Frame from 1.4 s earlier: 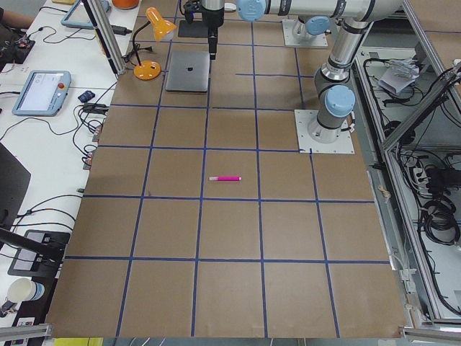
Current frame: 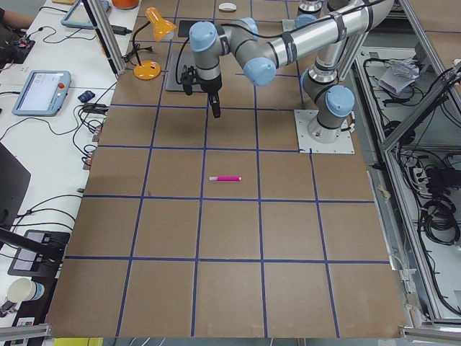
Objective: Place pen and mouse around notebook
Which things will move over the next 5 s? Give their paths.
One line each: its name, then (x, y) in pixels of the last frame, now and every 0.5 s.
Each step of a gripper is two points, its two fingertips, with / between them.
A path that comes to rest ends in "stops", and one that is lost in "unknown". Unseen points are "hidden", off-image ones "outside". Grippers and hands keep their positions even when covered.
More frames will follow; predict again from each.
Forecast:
pink pen: (225, 178) (225, 178) (225, 178) (225, 178) (225, 177) (227, 172) (229, 154) (229, 125) (229, 95) (228, 74) (229, 72)
white computer mouse: (228, 7) (228, 7) (228, 7) (228, 7) (228, 7) (224, 6) (208, 11) (195, 18) (193, 23) stops
right gripper: (217, 118)/(217, 112) (220, 142)/(220, 136) (223, 167)/(223, 160) (226, 184)/(225, 176) (226, 181)/(225, 176) (228, 176)/(227, 172) (231, 156)/(229, 153) (232, 127)/(229, 124) (231, 96)/(228, 94) (230, 74)/(227, 73) (230, 73)/(227, 71)
left gripper: outside outside outside (225, 10)/(225, 4) (226, 10)/(226, 4) (223, 9)/(223, 3) (207, 14)/(207, 8) (194, 20)/(194, 13) (192, 21)/(192, 14) (190, 22)/(190, 15) outside

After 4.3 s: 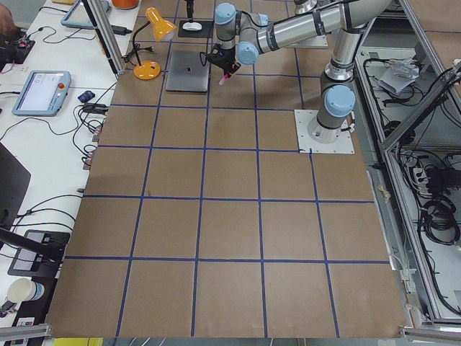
right gripper: (230, 75)/(227, 74) (230, 73)/(227, 72) (230, 71)/(227, 70) (231, 70)/(227, 69) (233, 70)/(227, 68) (235, 69)/(228, 68) (230, 75)/(230, 71) (224, 76)/(227, 70) (217, 69)/(218, 64) (213, 64)/(214, 59) (212, 61)/(212, 57)

